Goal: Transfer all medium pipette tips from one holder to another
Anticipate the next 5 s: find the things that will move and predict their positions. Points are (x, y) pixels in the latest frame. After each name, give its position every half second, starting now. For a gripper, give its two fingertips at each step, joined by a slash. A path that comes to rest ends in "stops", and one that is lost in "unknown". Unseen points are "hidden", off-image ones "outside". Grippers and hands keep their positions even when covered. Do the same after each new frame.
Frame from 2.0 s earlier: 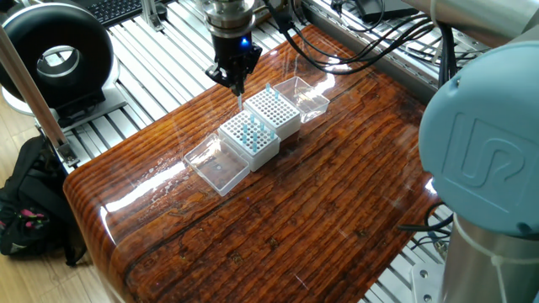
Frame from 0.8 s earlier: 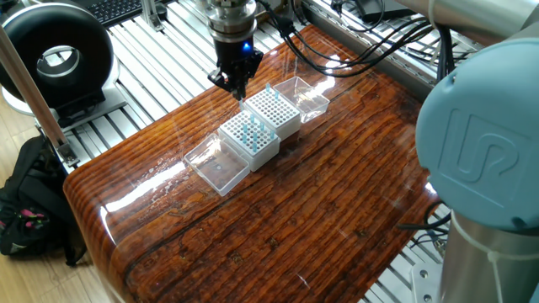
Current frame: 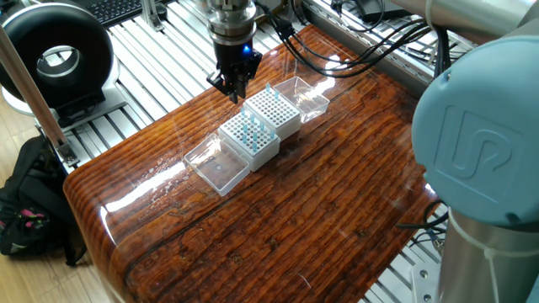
blue pipette tip: (276, 98) (276, 98) (276, 98) (276, 98) (276, 98) (276, 98) (276, 98) (276, 98) (276, 97) (274, 95) (269, 88)
gripper: (233, 103)/(242, 97) (242, 96)/(250, 90) (265, 89)/(273, 81) (274, 93)/(282, 85) (277, 96)/(285, 89) (276, 98)/(283, 91) (274, 98)/(281, 92) (273, 98)/(278, 93) (273, 96)/(276, 93) (271, 93)/(274, 90) (268, 84)/(271, 81)

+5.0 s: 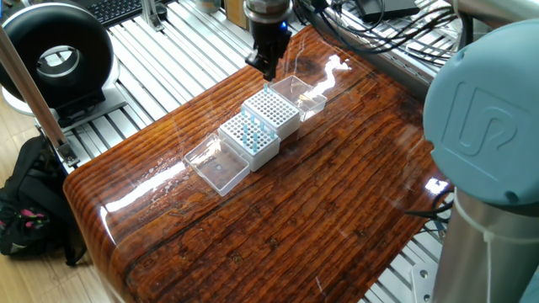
blue pipette tip: (269, 88) (263, 91) (230, 103) (227, 113) (231, 123) stops
gripper: (266, 81)/(269, 78) (250, 79)/(254, 76) (225, 89)/(229, 87) (218, 103)/(221, 102) (227, 113)/(228, 113) (232, 116)/(232, 115) (232, 115)/(232, 114) (230, 114)/(231, 114) (229, 116)/(231, 115) (226, 119)/(234, 114) (226, 118)/(235, 113)

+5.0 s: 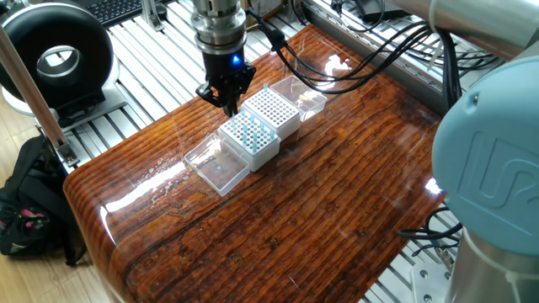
blue pipette tip: (266, 91) (266, 91) (266, 91) (266, 91) (266, 91) (266, 91) (266, 91) (266, 91) (266, 91) (266, 91) (257, 79)
gripper: (225, 120)/(234, 114) (231, 108)/(240, 102) (241, 87)/(248, 80) (254, 82)/(260, 75) (262, 87)/(268, 80) (264, 90)/(270, 83) (264, 91)/(269, 86) (264, 90)/(267, 87) (264, 88)/(267, 86) (265, 82)/(267, 79) (263, 72)/(265, 69)

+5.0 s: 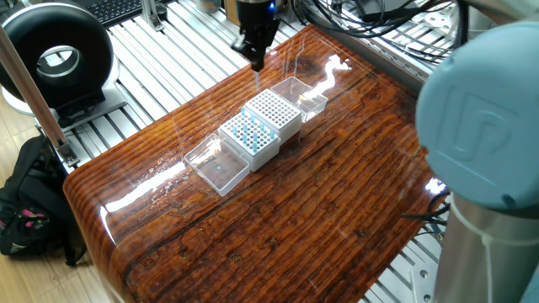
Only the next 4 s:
blue pipette tip: (257, 79) (232, 90) (219, 108) (223, 113) (225, 116) stops
gripper: (256, 72)/(259, 69) (232, 81)/(234, 80) (218, 97)/(220, 96) (221, 105)/(224, 104) (223, 108)/(226, 106) (221, 110)/(229, 106) (221, 111)/(230, 106) (226, 103)/(226, 103) (229, 92)/(229, 92)

